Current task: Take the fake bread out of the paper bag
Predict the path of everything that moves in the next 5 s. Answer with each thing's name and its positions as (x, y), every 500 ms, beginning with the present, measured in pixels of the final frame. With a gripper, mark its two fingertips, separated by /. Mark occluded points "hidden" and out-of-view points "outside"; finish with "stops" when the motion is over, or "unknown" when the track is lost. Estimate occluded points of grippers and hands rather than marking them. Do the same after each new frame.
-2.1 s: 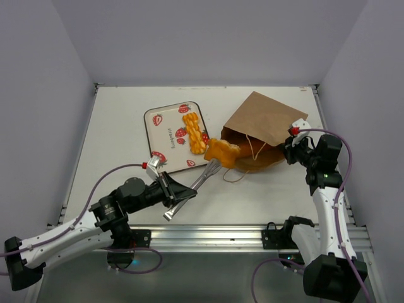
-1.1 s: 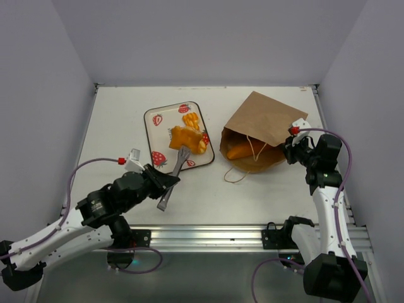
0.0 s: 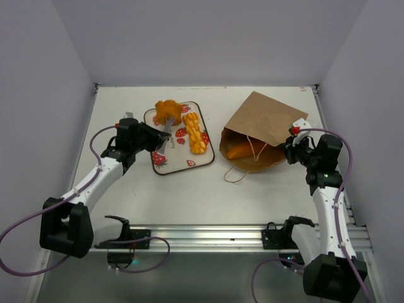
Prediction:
metal tongs: (165, 135) (167, 132) (167, 130) (167, 128) (173, 137) (187, 157) (200, 177) (209, 177) (213, 170) (221, 167) (229, 164)
robot's left gripper: (168, 137)/(169, 135) (170, 133)/(172, 130) (170, 134)/(172, 128) (169, 132)/(172, 126) (169, 138)/(171, 134) (192, 166)/(195, 165) (195, 182)/(199, 183) (207, 179)/(212, 182) (207, 167)/(211, 172) (208, 164)/(214, 173) (211, 161)/(217, 170)

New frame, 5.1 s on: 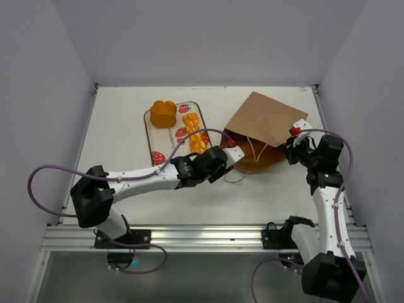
metal tongs: (230, 163) (235, 162) (232, 161) (221, 162) (204, 178) (188, 187) (170, 198) (158, 198) (154, 188) (156, 178) (160, 169)
long pointed baguette: (260, 145) (263, 144) (263, 145) (260, 148) (250, 160) (237, 167) (220, 177) (212, 170) (209, 149) (198, 134) (180, 126)
robot's left gripper: (211, 161)/(218, 170) (215, 160)/(220, 168) (217, 164)/(219, 167) (215, 165)/(217, 168) (202, 179)/(204, 182) (183, 189)/(186, 192) (168, 201)/(170, 204) (153, 203)/(155, 206) (147, 196)/(150, 198) (162, 165)/(165, 166) (162, 163)/(166, 162)

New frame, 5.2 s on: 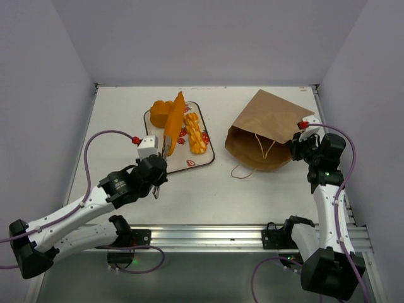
brown paper bag: (268, 131) (268, 131) (268, 131) (268, 131) (268, 131) (267, 130) (260, 126) (258, 135) (262, 138) stops
metal tongs: (162, 167) (165, 173) (166, 175) (167, 177) (171, 176) (185, 168) (212, 177) (221, 173) (224, 163) (229, 156) (233, 152)
long pointed baguette: (174, 124) (181, 132) (181, 134) (181, 135) (182, 135) (179, 135) stops
robot's left gripper: (161, 169)/(164, 168) (164, 175)/(167, 175) (163, 177)/(169, 177) (164, 178)/(173, 178) (170, 174)/(177, 174) (185, 171)/(190, 172) (211, 179)/(215, 181) (219, 175)/(223, 177) (220, 163)/(226, 167) (219, 157)/(226, 162) (220, 154)/(228, 159)
robot's right gripper: (287, 142)/(288, 141) (287, 142)/(288, 141) (288, 142)/(288, 141) (288, 142)/(288, 141) (288, 142)/(288, 141) (287, 142)/(287, 142) (283, 134)/(284, 134) (279, 148)/(279, 148) (278, 153)/(278, 153) stops

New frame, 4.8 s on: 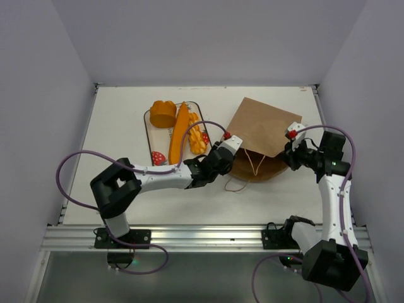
metal tongs: (232, 153) (235, 150) (241, 153) (239, 156) (237, 159) (238, 165) (238, 171) (237, 171) (237, 167) (243, 159) (242, 159)
robot's left gripper: (218, 155)/(225, 160) (219, 155)/(227, 160) (220, 156)/(228, 160) (222, 160)/(230, 164) (226, 164)/(229, 166) (232, 175)/(235, 177) (233, 178)/(239, 182) (227, 173)/(236, 179) (225, 170)/(234, 176) (232, 164)/(240, 170) (236, 166)/(237, 168)

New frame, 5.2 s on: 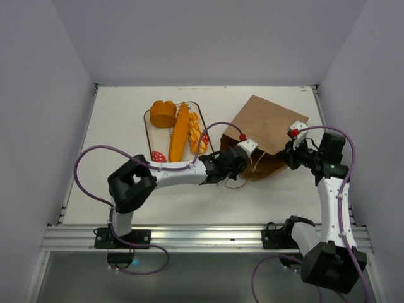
metal tongs: (242, 159) (224, 170) (209, 179) (184, 188) (161, 190) (146, 184) (150, 177) (156, 175) (158, 175) (157, 175) (154, 172)
short oval bread loaf: hidden (262, 148) (252, 155) (228, 163) (199, 156) (171, 139) (163, 138) (163, 143) (163, 145) stops
robot's left gripper: (236, 167)/(236, 167) (223, 174)/(223, 174) (208, 182)/(208, 182) (184, 191)/(184, 191) (160, 196)/(160, 197) (144, 185)/(145, 185) (147, 178)/(147, 178) (157, 180)/(157, 180) (154, 182)/(162, 180) (153, 182)/(162, 180) (149, 180)/(159, 177)

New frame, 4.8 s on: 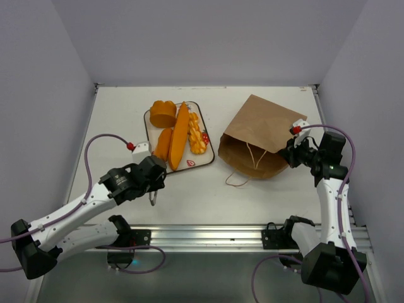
metal tongs: (156, 175) (152, 169) (183, 184) (207, 189) (225, 185) (243, 181) (250, 176) (252, 171) (254, 168) (257, 163) (259, 161)
robot's left gripper: (151, 182)/(161, 180) (151, 172)/(157, 171) (183, 181)/(186, 182) (214, 189)/(217, 190) (234, 189)/(236, 188) (244, 187)/(246, 186) (248, 182)/(250, 179) (249, 180)/(252, 175) (252, 176)/(255, 170) (255, 174)/(258, 168) (259, 173)/(261, 169)
robot's right gripper: (279, 151)/(279, 151) (279, 151)/(279, 151) (279, 151)/(280, 151) (278, 157)/(278, 157) (278, 159)/(278, 159) (276, 160)/(277, 160) (276, 159)/(277, 159) (276, 160)/(276, 160) (274, 160)/(274, 160) (272, 164)/(272, 163) (272, 164)/(272, 164)

